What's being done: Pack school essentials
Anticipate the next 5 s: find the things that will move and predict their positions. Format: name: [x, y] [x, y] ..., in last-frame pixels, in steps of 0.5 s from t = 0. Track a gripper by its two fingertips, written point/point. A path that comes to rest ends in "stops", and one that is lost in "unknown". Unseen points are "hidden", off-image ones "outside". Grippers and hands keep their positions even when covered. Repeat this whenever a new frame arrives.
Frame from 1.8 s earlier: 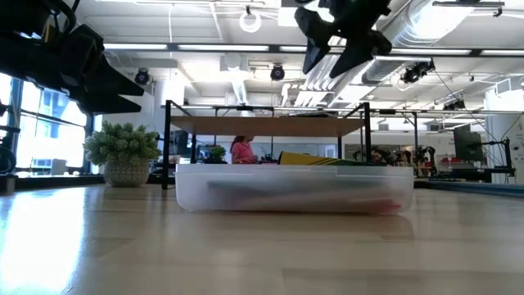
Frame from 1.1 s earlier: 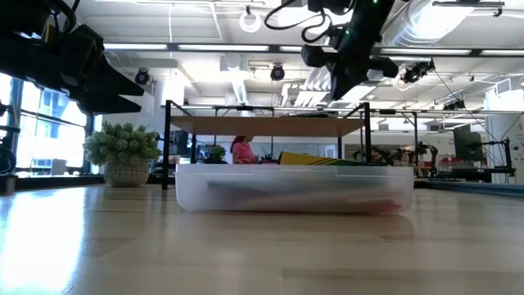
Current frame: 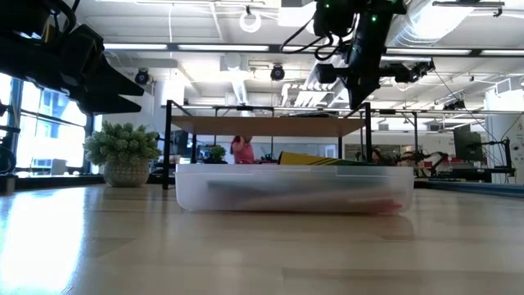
robot's left gripper: [139, 106]/[141, 91] [139, 106]/[141, 91] [139, 106]/[141, 91] [139, 106]/[141, 91] [139, 106]/[141, 91] [139, 106]/[142, 91] [139, 106]/[142, 91] [139, 106]/[142, 91] [139, 106]/[141, 92] [139, 105]/[141, 92] [137, 94]/[142, 79]
robot's right gripper: [352, 109]/[352, 109] [356, 111]/[356, 111] [355, 99]/[355, 99] [262, 75]/[262, 75] [225, 106]/[225, 106] [229, 117]/[229, 117] [231, 119]/[231, 119] [232, 77]/[232, 77] [300, 26]/[300, 26] [369, 36]/[369, 36] [391, 50]/[391, 50]

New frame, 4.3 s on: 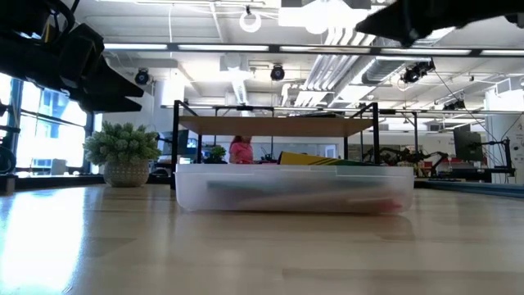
robot's left gripper: [139, 105]/[141, 92] [138, 101]/[143, 88] [135, 82]/[137, 61] [141, 75]/[128, 47] [141, 73]/[122, 45] stops
robot's right gripper: [350, 28]/[350, 28] [384, 47]/[384, 47] [397, 62]/[397, 62] [401, 82]/[401, 82] [404, 95]/[404, 95] stops

